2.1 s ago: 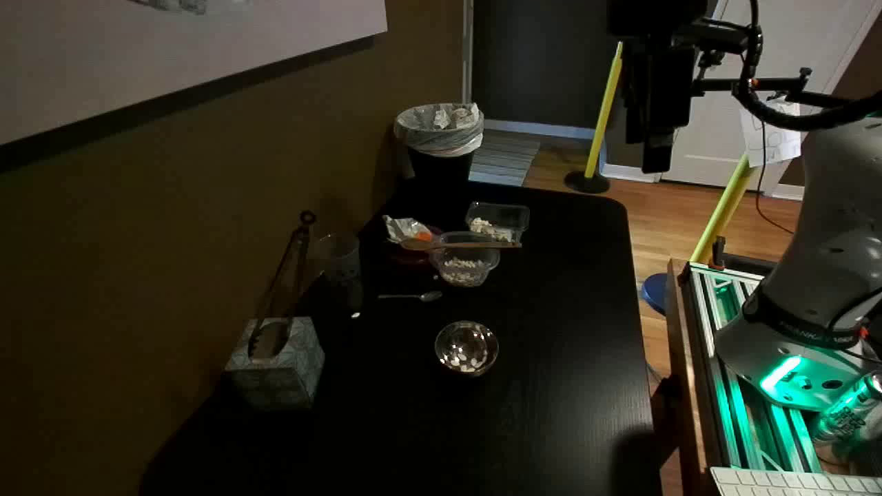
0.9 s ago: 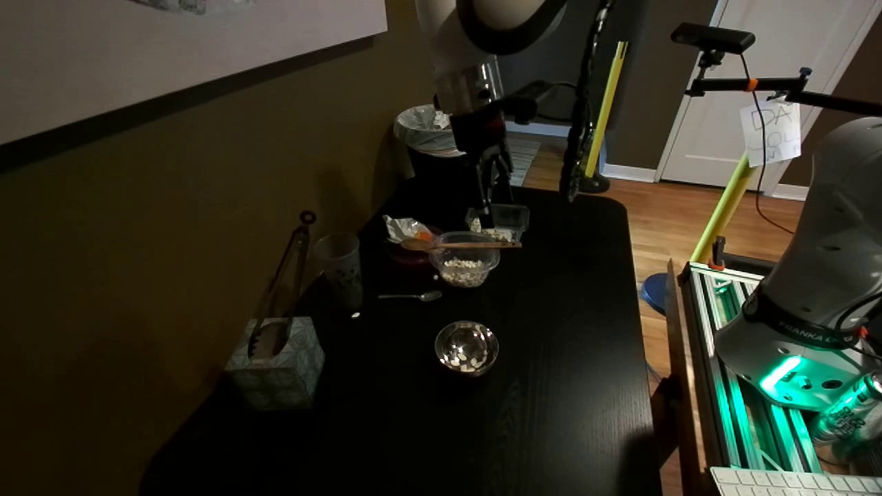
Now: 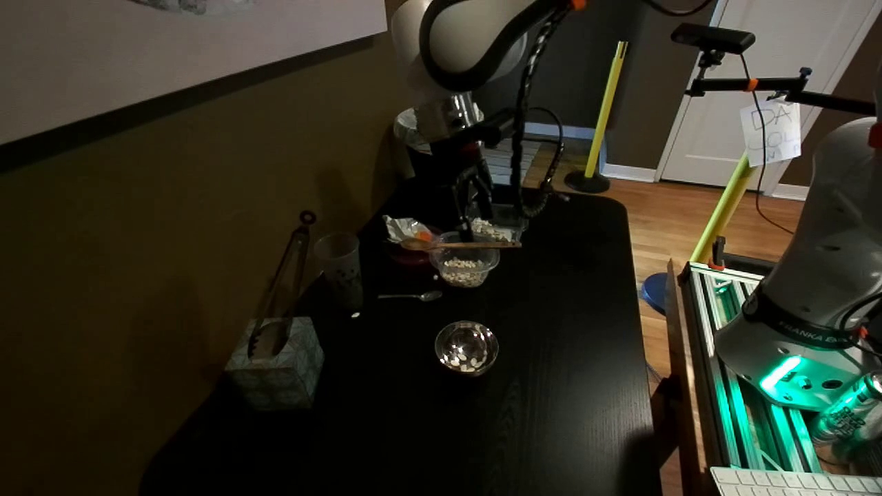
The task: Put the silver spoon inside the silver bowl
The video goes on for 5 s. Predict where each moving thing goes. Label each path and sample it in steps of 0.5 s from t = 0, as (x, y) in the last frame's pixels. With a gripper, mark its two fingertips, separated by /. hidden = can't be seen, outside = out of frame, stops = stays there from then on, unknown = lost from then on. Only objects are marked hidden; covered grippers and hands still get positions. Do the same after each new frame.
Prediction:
gripper: (488, 218)/(471, 240) (455, 266)/(440, 288) (433, 262)/(419, 285) (417, 260)/(405, 286) (418, 273)/(406, 298) (419, 274)/(407, 301) (417, 273)/(405, 299) (411, 282)/(402, 299) (405, 286)/(396, 305) stops

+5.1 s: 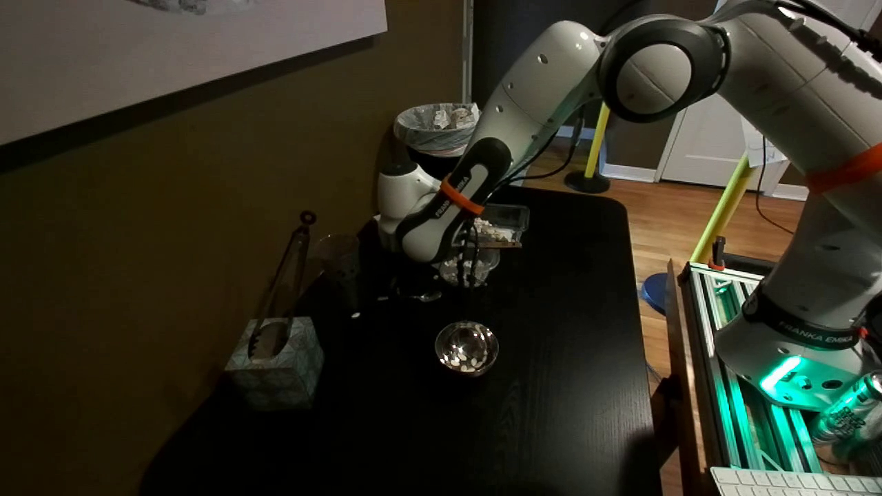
silver spoon: (412, 296) (412, 295) (413, 299) (405, 304) (404, 304) (404, 307) (401, 315) (408, 324) (426, 332) (444, 339) (446, 347)
gripper: (405, 291)/(400, 303) (410, 289)/(406, 297) (408, 298)/(408, 300) (399, 304)/(399, 306) (398, 305)/(398, 307) (402, 308)/(402, 310) (386, 315)/(386, 319) (406, 324)/(407, 328) (422, 345)/(423, 349) (440, 341)/(440, 344) (444, 336)/(445, 348)

